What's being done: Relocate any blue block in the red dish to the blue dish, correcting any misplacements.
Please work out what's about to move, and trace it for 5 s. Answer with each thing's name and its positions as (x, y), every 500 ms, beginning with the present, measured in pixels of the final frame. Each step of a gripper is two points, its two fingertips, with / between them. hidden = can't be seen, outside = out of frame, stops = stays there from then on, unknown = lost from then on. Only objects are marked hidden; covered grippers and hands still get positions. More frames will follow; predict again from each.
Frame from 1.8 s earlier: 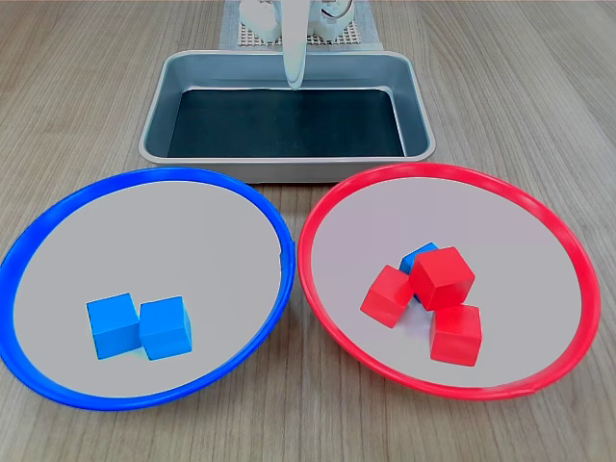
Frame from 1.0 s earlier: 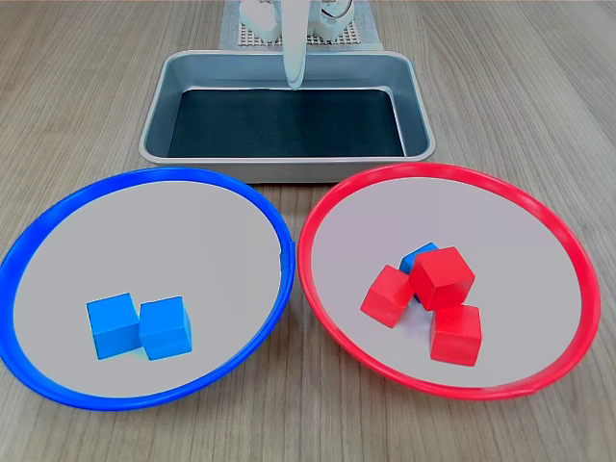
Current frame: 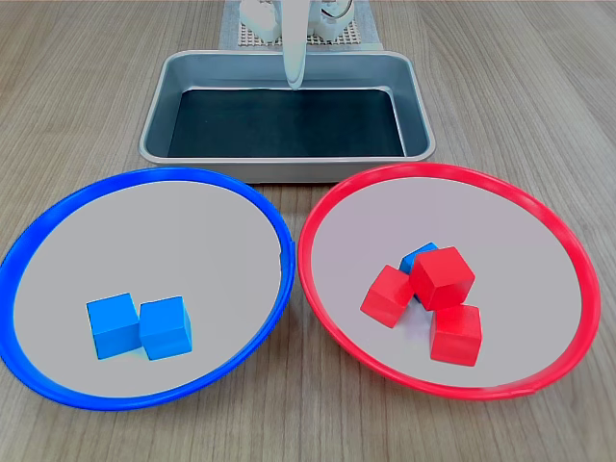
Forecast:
red block: (442, 278) (442, 278) (442, 278) (442, 278) (442, 278) (442, 278) (442, 278) (441, 277) (440, 276) (454, 287) (468, 296)
white robot gripper: (295, 88)/(295, 83) (294, 88)/(294, 82) (323, 47)/(335, 36) (349, 71)/(371, 62) (359, 120)/(378, 115) (394, 162)/(414, 163) (397, 190)/(418, 193) (381, 212)/(399, 217) (391, 232)/(409, 242) (412, 247)/(430, 263) (427, 251)/(448, 272)

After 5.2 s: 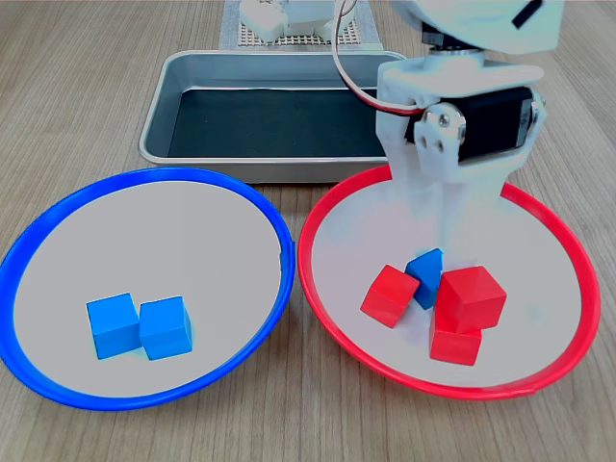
blue block: (430, 277) (423, 271) (419, 261) (428, 244) (434, 191) (371, 146) (246, 166) (141, 188) (127, 218) (153, 239) (155, 267)
white robot gripper: (431, 250)/(454, 273) (412, 250)/(437, 292) (408, 247)/(430, 291) (415, 233)/(434, 274) (416, 188)/(441, 218) (352, 152)/(375, 171) (239, 167)/(239, 190) (144, 185)/(124, 213) (131, 213)/(105, 246) (158, 228)/(135, 262) (169, 233)/(152, 265)

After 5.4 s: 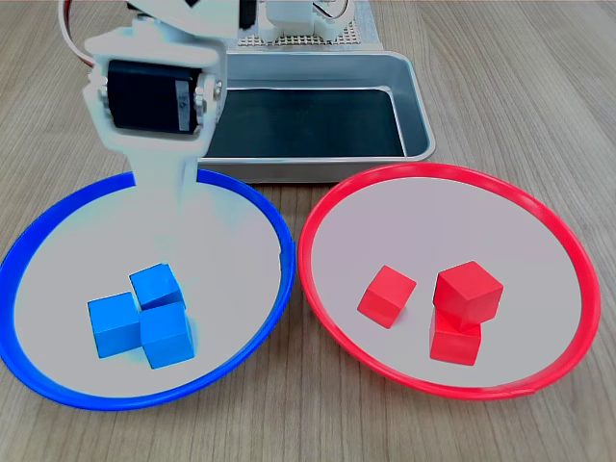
white robot gripper: (177, 237)/(166, 268) (229, 178)/(222, 194) (281, 118)/(278, 120) (311, 85)/(310, 77) (308, 89)/(307, 83) stops

